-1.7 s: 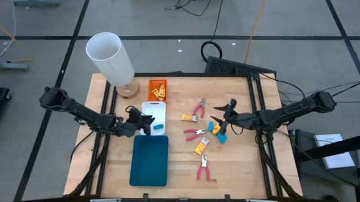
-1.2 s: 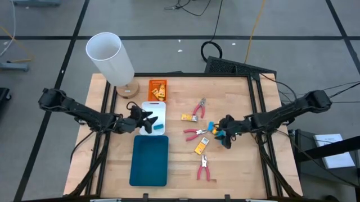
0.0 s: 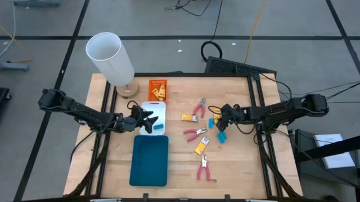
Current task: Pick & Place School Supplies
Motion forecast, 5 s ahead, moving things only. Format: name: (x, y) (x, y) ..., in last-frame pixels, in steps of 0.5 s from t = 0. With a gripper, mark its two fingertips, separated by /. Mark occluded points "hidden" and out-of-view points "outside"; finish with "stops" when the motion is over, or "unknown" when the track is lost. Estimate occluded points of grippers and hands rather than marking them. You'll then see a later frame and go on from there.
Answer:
yellow staple box: (217, 116) (213, 116) (209, 117) (208, 115) (213, 115) (207, 117) (200, 121) (197, 123) (197, 123) (196, 120) (189, 112)
robot's left gripper: (154, 113)/(159, 117) (154, 113)/(159, 117) (154, 112)/(159, 117) (154, 113)/(159, 117) (155, 112)/(159, 117) (160, 111)/(163, 117) (177, 116)/(179, 124) (192, 118)/(194, 127) (195, 120)/(197, 126) (197, 123)/(197, 123) (184, 109)/(184, 110)
robot's right gripper: (217, 119)/(222, 114) (207, 116)/(210, 112) (215, 122)/(218, 115) (216, 122)/(218, 118) (215, 119)/(215, 118) (206, 116)/(207, 115) (198, 125)/(198, 124) (197, 127)/(197, 126) (197, 127)/(197, 126) (197, 127)/(197, 125) (200, 129)/(200, 123)

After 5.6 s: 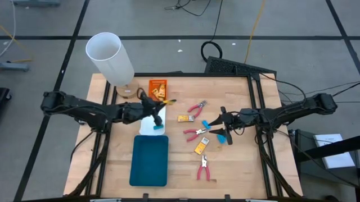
yellow staple box: (168, 102) (163, 100) (158, 97) (155, 92) (154, 89) (153, 91) (152, 96) stops
robot's left gripper: (166, 103)/(166, 103) (159, 101)/(159, 101) (157, 99)/(158, 99) (153, 91)/(153, 91) (153, 88)/(154, 88) (153, 87)/(154, 87) (152, 87)/(154, 87) (157, 90)/(158, 91) (159, 93)/(161, 95) (160, 101)/(164, 107) (160, 101)/(164, 107)
robot's right gripper: (209, 131)/(208, 125) (212, 131)/(211, 126) (219, 123)/(219, 118) (220, 120)/(219, 115) (220, 120)/(220, 115) (220, 120)/(220, 115) (220, 120)/(220, 115) (220, 120)/(220, 115) (219, 122)/(219, 117) (219, 133)/(220, 127) (224, 138)/(226, 133)

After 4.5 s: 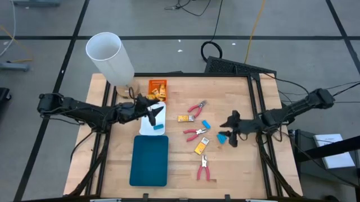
blue eraser: (223, 135) (223, 135) (222, 136) (221, 133) (221, 132) (222, 127) (216, 124) (209, 121) (205, 120) stops
robot's left gripper: (160, 101)/(164, 107) (160, 101)/(164, 107) (160, 101)/(164, 107) (160, 101)/(164, 107) (160, 101)/(164, 107) (160, 101)/(164, 107) (166, 107)/(169, 112) (191, 118)/(194, 123) (198, 116)/(201, 121) (198, 115)/(202, 120) (199, 114)/(203, 118)
robot's right gripper: (219, 133)/(220, 127) (224, 138)/(226, 133) (221, 140)/(224, 135) (225, 134)/(228, 130) (225, 130)/(227, 128) (223, 130)/(224, 128) (207, 124)/(208, 122) (204, 120)/(205, 118) stops

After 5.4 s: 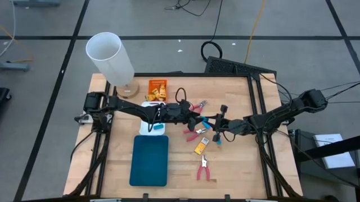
blue eraser: (205, 120) (205, 120) (205, 120) (203, 119) (186, 133) (164, 150) hidden hidden (149, 153) hidden hidden
robot's left gripper: (200, 114)/(203, 119) (201, 115)/(204, 120) (202, 117)/(203, 118) (202, 116)/(202, 116) (191, 116)/(191, 116) (166, 149)/(166, 149) (149, 153)/(149, 153) (150, 154)/(151, 155) (150, 150)/(153, 159) (170, 152)/(166, 164) (168, 147)/(164, 157)
robot's right gripper: (204, 120)/(204, 117) (204, 120)/(204, 118) (204, 120)/(204, 118) (203, 121)/(205, 117) (205, 125)/(208, 115) (209, 124)/(212, 116) (210, 125)/(212, 116) (210, 124)/(212, 116) (209, 124)/(211, 116) (207, 130)/(209, 122) (205, 131)/(207, 123)

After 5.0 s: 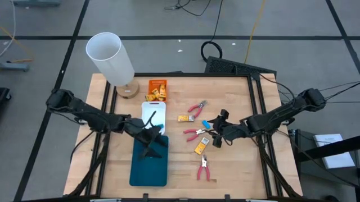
robot's left gripper: (167, 148)/(163, 157) (156, 143)/(149, 153) (160, 126)/(157, 138) (158, 124)/(155, 135) (157, 124)/(154, 135) (150, 131)/(149, 141) (149, 144)/(146, 155) (149, 148)/(145, 157) (149, 154)/(148, 157) (152, 154)/(150, 157) (157, 154)/(156, 156)
robot's right gripper: (205, 130)/(207, 122) (209, 115)/(213, 107) (210, 101)/(215, 93) (207, 94)/(211, 86) (206, 94)/(210, 86) (206, 94)/(210, 87) (204, 99)/(207, 91) (204, 102)/(206, 94) stops

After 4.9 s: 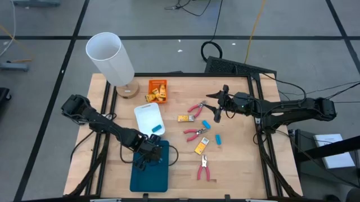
blue eraser: (151, 158) (152, 146) (152, 135) (153, 125) stops
robot's left gripper: (155, 156)/(154, 158) (153, 129)/(153, 132) (146, 120)/(148, 122) (148, 121)/(149, 123) (140, 115)/(146, 123) (118, 110)/(127, 115) (125, 110)/(132, 115) (135, 108)/(141, 115) (140, 102)/(147, 108) (153, 105)/(157, 114) (153, 104)/(157, 113)
robot's right gripper: (203, 103)/(206, 95) (203, 103)/(206, 95) (203, 103)/(206, 95) (203, 103)/(206, 95) (203, 103)/(206, 95) (203, 104)/(206, 96) (203, 104)/(206, 96) (203, 104)/(206, 96) (212, 120)/(215, 112) (218, 139)/(223, 134) (216, 144)/(222, 140)

